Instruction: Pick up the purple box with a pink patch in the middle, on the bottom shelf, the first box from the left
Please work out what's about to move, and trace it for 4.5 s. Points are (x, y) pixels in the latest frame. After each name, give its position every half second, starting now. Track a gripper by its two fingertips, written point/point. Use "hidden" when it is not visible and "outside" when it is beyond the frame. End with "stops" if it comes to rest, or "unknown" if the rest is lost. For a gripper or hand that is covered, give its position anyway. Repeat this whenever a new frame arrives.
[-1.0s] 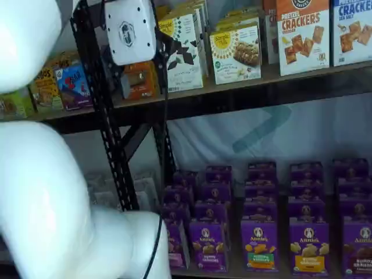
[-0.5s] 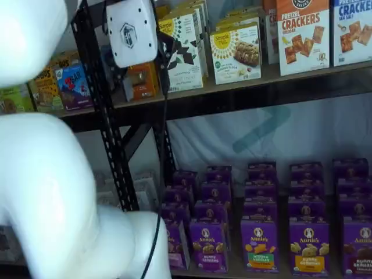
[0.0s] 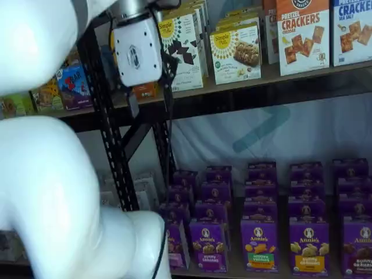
gripper: (136, 112)/(168, 107) (142, 148)/(172, 147) (151, 185)/(179, 185) (160, 213)/(186, 213) (166, 234)/(192, 234) (170, 250)/(195, 250) (171, 254)/(195, 254) (170, 247)/(192, 248) (167, 241)/(188, 241) (167, 233)/(187, 233)

